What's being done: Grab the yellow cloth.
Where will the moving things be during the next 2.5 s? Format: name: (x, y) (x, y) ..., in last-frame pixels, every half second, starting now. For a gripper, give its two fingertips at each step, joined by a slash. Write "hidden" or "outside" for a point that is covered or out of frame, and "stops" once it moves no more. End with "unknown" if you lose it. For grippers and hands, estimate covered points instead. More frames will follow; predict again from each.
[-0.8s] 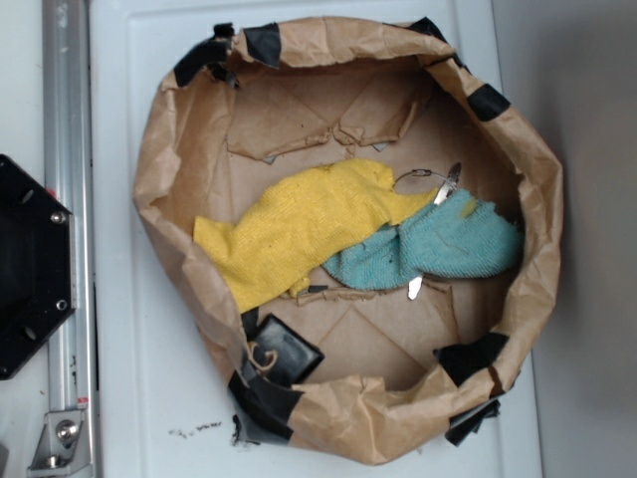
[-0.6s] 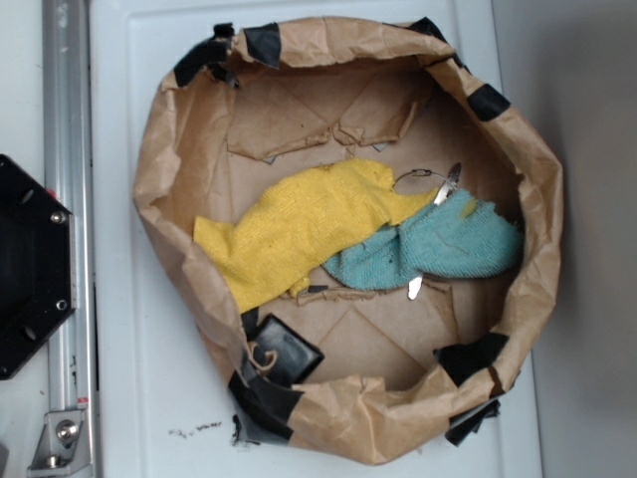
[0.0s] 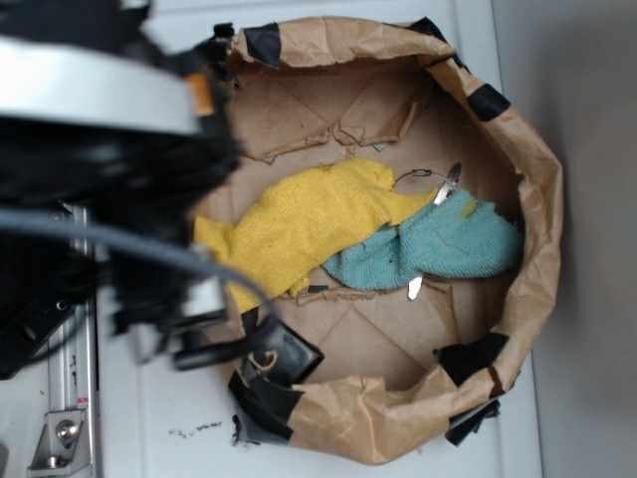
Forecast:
yellow cloth: (304, 225) (304, 225) (304, 227) (303, 224) (296, 206) (292, 154)
black robot gripper: (159, 174)/(149, 274) (305, 174)/(294, 252) (310, 195)/(302, 243) (311, 208)/(308, 228) (296, 185)/(293, 205) (277, 131)/(274, 153)

